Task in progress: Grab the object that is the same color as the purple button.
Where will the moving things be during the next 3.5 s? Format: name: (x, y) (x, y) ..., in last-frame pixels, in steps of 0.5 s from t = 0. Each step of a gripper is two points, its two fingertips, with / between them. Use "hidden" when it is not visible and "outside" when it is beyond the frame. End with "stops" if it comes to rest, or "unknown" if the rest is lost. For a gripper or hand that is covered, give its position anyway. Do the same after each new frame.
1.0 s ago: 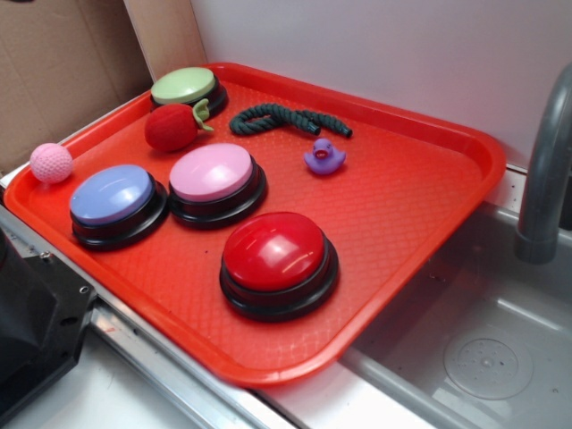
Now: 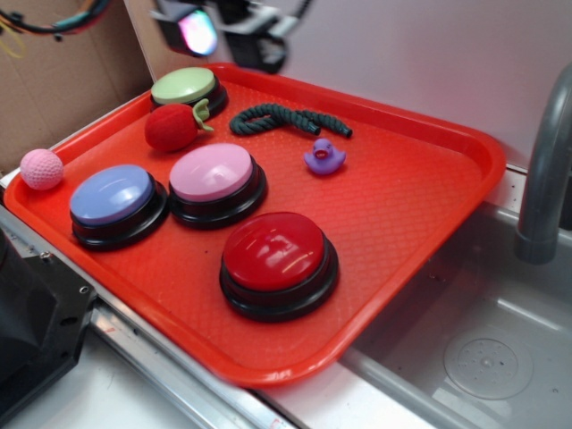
purple rubber duck: (324, 157) (324, 157) (324, 157) (324, 156) (318, 145) (294, 105) (231, 13) (201, 1)
robot's right gripper: (222, 64)/(279, 73) (318, 103)/(376, 116) (317, 119)/(373, 133) (309, 154)/(362, 171) (327, 162)/(366, 177) (300, 109)/(339, 119) (232, 23)/(278, 23) outside

